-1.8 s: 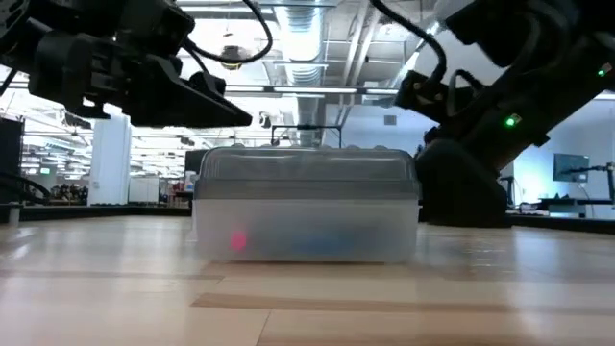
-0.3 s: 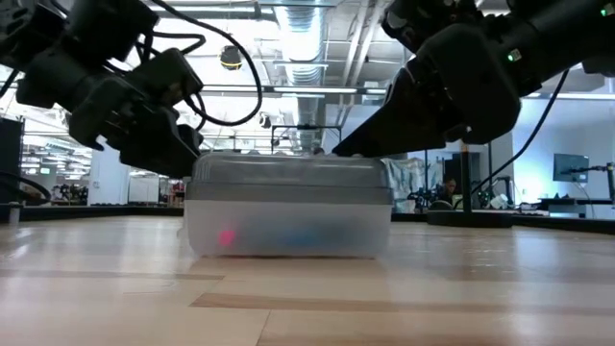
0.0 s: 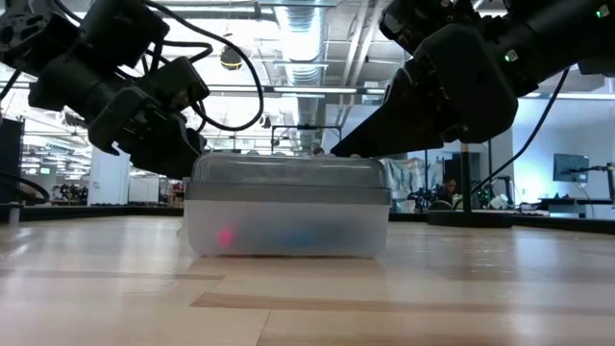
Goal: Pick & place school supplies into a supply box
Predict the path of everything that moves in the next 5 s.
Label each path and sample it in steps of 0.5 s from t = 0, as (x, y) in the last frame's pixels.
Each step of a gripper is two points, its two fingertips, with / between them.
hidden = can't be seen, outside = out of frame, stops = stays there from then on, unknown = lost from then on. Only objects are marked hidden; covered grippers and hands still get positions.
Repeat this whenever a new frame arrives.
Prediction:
translucent plastic supply box: (287, 206) (288, 206) (290, 206) (291, 206) (300, 206) stops
robot's left gripper: (233, 187)/(227, 186) (242, 185)/(237, 183) (242, 185)/(237, 183) (242, 184)/(238, 183) (264, 112)/(260, 109) (221, 6)/outside (175, 26)/(171, 20) (175, 62)/(171, 56) (167, 66)/(161, 59) (164, 87)/(158, 79) (164, 84)/(157, 78)
robot's right gripper: (335, 158)/(337, 157) (335, 160)/(337, 159) (340, 181)/(341, 181) (337, 169)/(338, 166) (337, 46)/(335, 46) outside (350, 49)/(349, 51) (378, 63)/(377, 66) (426, 78)/(421, 80) (426, 89)/(424, 91) (455, 52)/(451, 56)

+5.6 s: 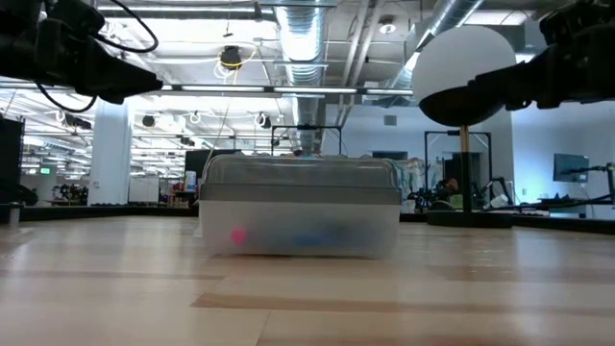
robot's right gripper: (475, 83)/(468, 87) (484, 82)/(475, 87) (480, 96)/(473, 100) (490, 78)/(481, 80) stops

